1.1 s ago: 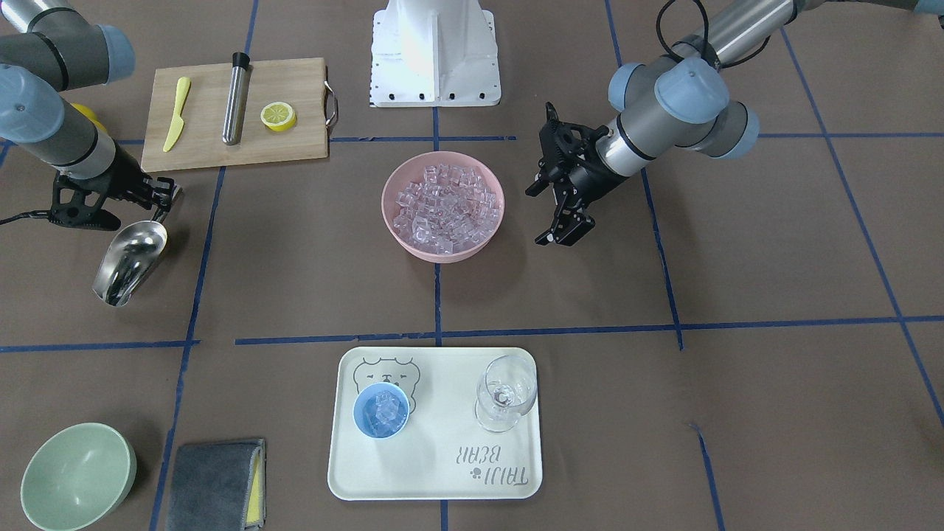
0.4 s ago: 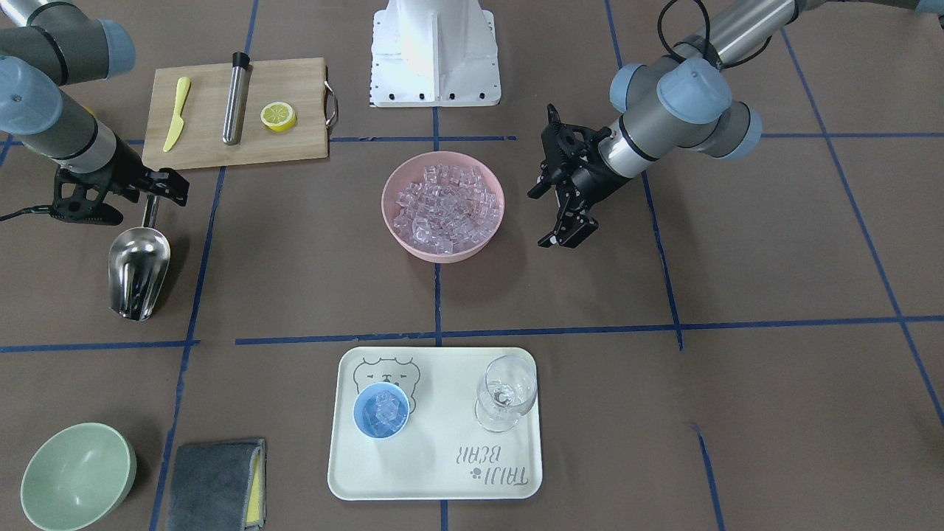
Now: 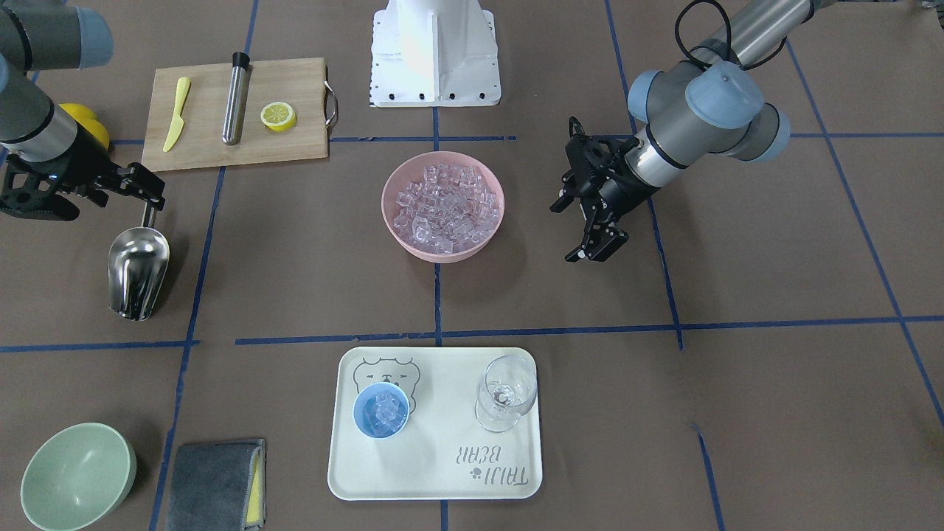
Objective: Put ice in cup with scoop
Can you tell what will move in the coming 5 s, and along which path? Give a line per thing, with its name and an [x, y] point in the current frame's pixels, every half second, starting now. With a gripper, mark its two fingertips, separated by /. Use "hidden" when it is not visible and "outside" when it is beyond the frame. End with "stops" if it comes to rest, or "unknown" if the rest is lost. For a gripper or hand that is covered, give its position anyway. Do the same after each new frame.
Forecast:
robot's left gripper: [572, 263]/[557, 217] [740, 313]/[706, 267] outside/[914, 308] outside outside outside outside outside outside stops
robot's right gripper: [160, 206]/[108, 203] [74, 219]/[14, 219] [45, 222]/outside [33, 224]/outside [4, 237]/outside outside outside outside outside stops

